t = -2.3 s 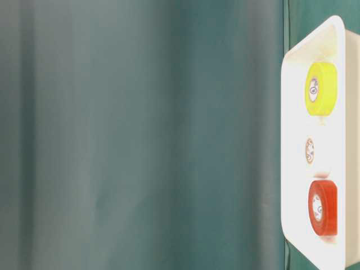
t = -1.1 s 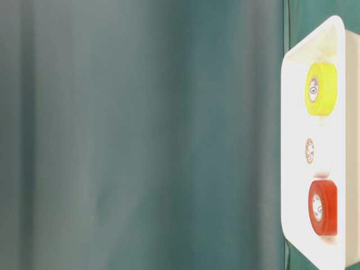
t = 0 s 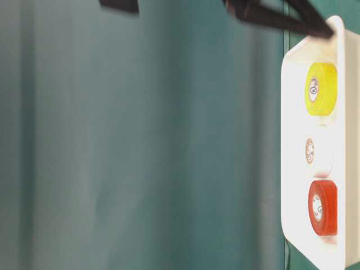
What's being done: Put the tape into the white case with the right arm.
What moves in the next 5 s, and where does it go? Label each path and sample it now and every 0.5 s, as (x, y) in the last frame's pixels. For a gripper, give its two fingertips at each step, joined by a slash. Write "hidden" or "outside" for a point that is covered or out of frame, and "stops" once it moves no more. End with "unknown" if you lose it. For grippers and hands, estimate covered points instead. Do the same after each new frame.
robot's right gripper: outside/(339, 27) outside outside outside outside outside outside outside outside outside (309, 256)/(305, 250)

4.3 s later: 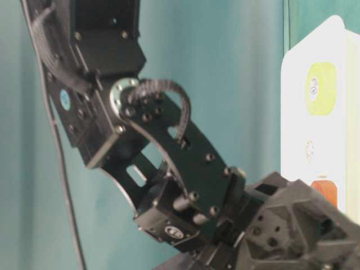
blue tape roll: hidden hidden (304, 227) (317, 223) (330, 220) stops
robot's right gripper: outside outside/(322, 264) (312, 251)/(308, 246) (326, 264)/(297, 227) (313, 224)/(287, 194) (315, 134)/(288, 116) (315, 56)/(292, 51) outside outside outside outside

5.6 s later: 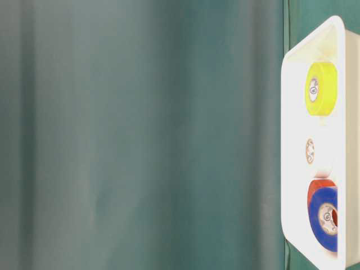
teal tape roll: hidden hidden hidden hidden hidden hidden hidden hidden (358, 117) (309, 133) (299, 136)
robot's right gripper: outside outside outside outside outside outside outside outside (355, 116)/(351, 116) (299, 133)/(298, 131) (285, 138)/(284, 136)

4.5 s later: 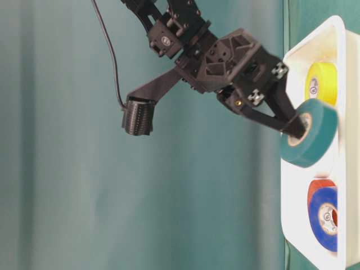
teal tape roll: (309, 133) (299, 136) (333, 148) stops
robot's right gripper: (299, 133)/(298, 131) (285, 138)/(284, 136) (289, 144)/(279, 131) (298, 120)/(285, 107) (289, 18)/(276, 20) outside outside outside outside outside outside

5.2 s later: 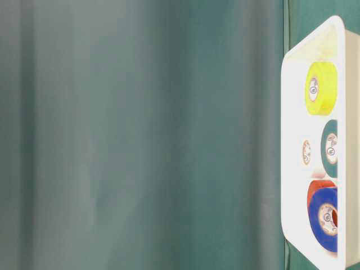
robot's right gripper: outside outside outside outside outside outside outside outside (331, 63)/(327, 64) (295, 72)/(292, 71) (292, 73)/(290, 72)

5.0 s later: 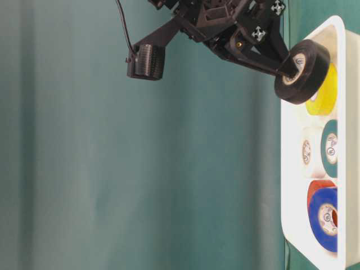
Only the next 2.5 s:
black tape roll: (303, 71) (304, 71) (321, 81) (335, 90) stops
robot's right gripper: (292, 73)/(290, 72) (293, 73)/(288, 71) (302, 74)/(283, 68) (299, 46)/(281, 44) outside outside

